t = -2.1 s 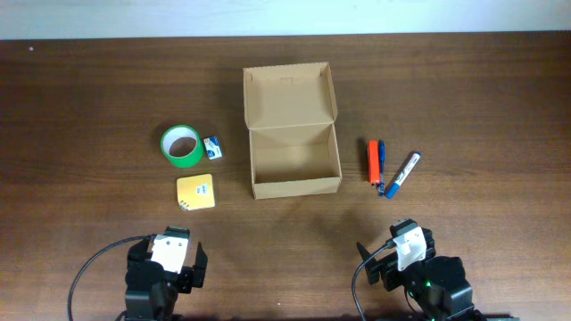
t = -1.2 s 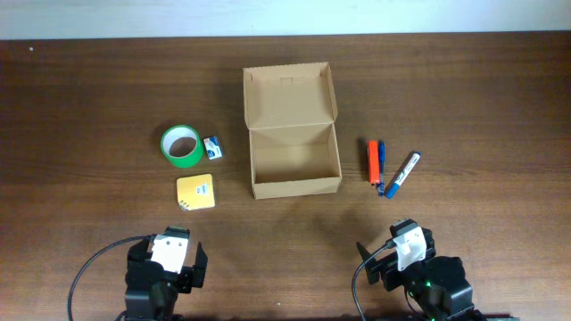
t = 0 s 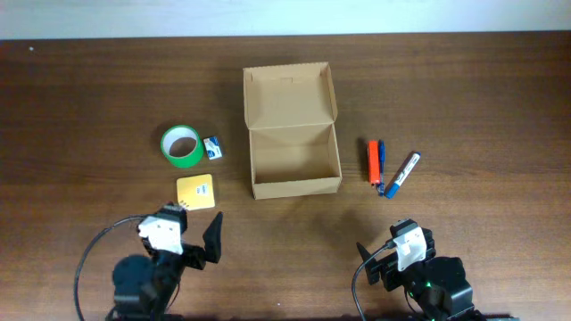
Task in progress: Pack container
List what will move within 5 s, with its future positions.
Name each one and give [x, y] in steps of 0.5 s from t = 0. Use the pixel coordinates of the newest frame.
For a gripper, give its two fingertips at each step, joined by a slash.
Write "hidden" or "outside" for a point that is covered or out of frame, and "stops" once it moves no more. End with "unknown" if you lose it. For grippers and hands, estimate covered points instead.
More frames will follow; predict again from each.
green tape roll: [182, 146] [182, 146] [182, 146] [182, 146] [182, 147] [181, 148] hidden hidden hidden hidden [278, 170]
robot's left gripper: [175, 205]/[220, 215] [152, 167]/[200, 167] [157, 150]/[201, 153] [165, 133]/[208, 139] [179, 147]/[217, 152] [200, 149]/[202, 149] [205, 123]/[207, 124] [284, 152]/[286, 152] [297, 152]/[299, 153] [289, 164]/[291, 164] [282, 165]/[296, 167]

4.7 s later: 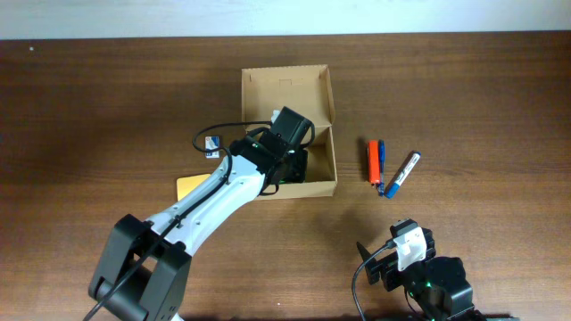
yellow notepad: [195, 192] [195, 192] hidden hidden hidden [195, 192] [196, 188] [208, 173] [257, 140] [278, 152] [299, 164]
robot's left gripper: [287, 165]/[292, 165] [283, 159]/[297, 160] [208, 168]/[228, 169] [174, 203]/[204, 201] [175, 203]/[216, 201] [173, 197]/[214, 194] [182, 198]/[215, 196] [174, 176]/[210, 174] [260, 145]/[298, 151] [303, 161]/[339, 168] [291, 173]/[327, 176]

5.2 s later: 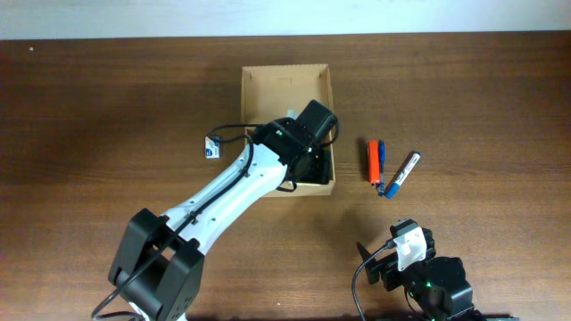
yellow notepad: [308, 169] hidden hidden hidden hidden hidden hidden hidden hidden hidden [322, 159]
open cardboard box: [287, 131] [288, 127] [289, 123] [290, 121] [293, 119] stops
robot's left gripper: [286, 171]/[321, 173] [292, 164]/[326, 167] [300, 157]/[333, 160] [301, 155]/[334, 158] [301, 144]/[335, 145] [301, 148]/[334, 144] [304, 154]/[337, 150] [305, 155]/[339, 151] [301, 156]/[343, 152] [293, 142]/[339, 145] [248, 146]/[300, 160]

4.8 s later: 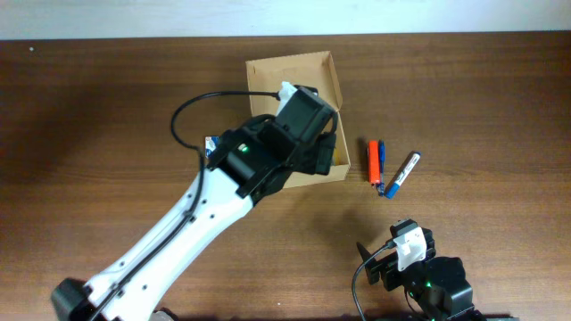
orange stapler: [373, 162] [373, 162] [373, 162] [373, 162] [373, 162] [373, 162] [373, 162] [373, 162] [371, 162] [367, 128] hidden
robot's left gripper: [273, 137]/[324, 147] [216, 165]/[271, 182] [176, 219]/[231, 238] [178, 222]/[233, 241] stops
robot's right gripper: [359, 244]/[398, 224] [359, 244]/[398, 224] [359, 244]/[398, 224] [355, 232]/[384, 232] [352, 205]/[390, 201] [354, 167]/[393, 167] [357, 159]/[386, 158] [355, 154]/[379, 154] [364, 155]/[369, 155] [375, 112]/[380, 111] [299, 118]/[304, 114]

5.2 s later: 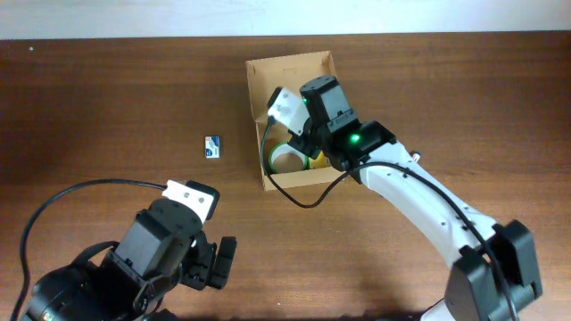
robot's right gripper: [293, 122]/[296, 117] [281, 137]/[281, 131] [276, 136]/[276, 131] [277, 138]/[278, 123] [288, 143]/[309, 106] [325, 126]/[366, 112] [331, 143]/[349, 139] [341, 143]/[345, 143] [346, 149]/[346, 149] [340, 154]/[340, 154] [322, 162]/[349, 164]

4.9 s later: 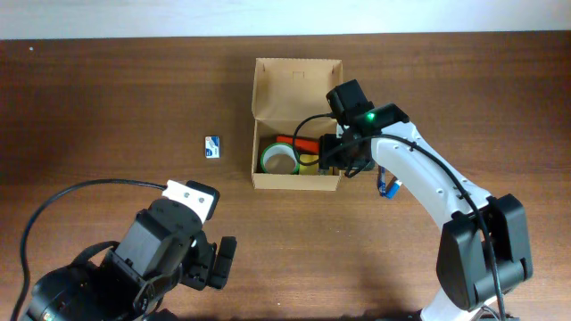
robot's left gripper: [179, 223]/[233, 243] [179, 223]/[233, 243] [185, 209]/[240, 228] [147, 112]/[199, 111] [188, 134]/[222, 140] [195, 144]/[223, 149] [201, 144]/[218, 147] [210, 147]/[225, 150] [212, 147]/[221, 150] [204, 102]/[214, 104] [285, 131]/[290, 140]
robot's right gripper: [322, 162]/[348, 163] [345, 159]/[377, 160] [369, 213]/[404, 207] [358, 221]/[403, 211] [342, 215]/[387, 211] [384, 244]/[432, 228] stops

